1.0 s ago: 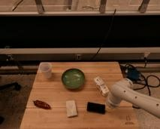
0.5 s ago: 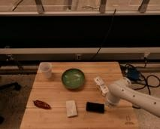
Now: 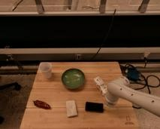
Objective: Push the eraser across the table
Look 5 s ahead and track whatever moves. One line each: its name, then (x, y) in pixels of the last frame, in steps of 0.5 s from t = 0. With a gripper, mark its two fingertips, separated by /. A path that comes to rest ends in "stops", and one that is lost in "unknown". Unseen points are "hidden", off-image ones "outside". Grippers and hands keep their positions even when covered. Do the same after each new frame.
black eraser: (94, 107) (93, 107) (93, 106) (92, 106) (91, 106) (91, 106) (90, 106) (90, 106) (89, 106) (88, 106) (87, 106)
robot's right gripper: (104, 108)/(105, 107) (104, 107)/(104, 106) (103, 106)/(103, 105) (102, 105)/(102, 104) (101, 105)/(101, 104) (100, 104)/(100, 103) (100, 104)/(100, 103) (99, 104)/(99, 103) (98, 104)/(98, 103) (98, 103)/(98, 102) (97, 104)/(97, 103)

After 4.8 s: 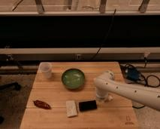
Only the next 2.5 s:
black eraser: (88, 106) (87, 106) (86, 106) (85, 106) (84, 106) (83, 107)
robot's right gripper: (97, 104)/(97, 102) (96, 104)/(96, 103) (95, 104)/(95, 103) (94, 104)/(94, 103) (93, 104)/(93, 103) (92, 104)/(91, 103)

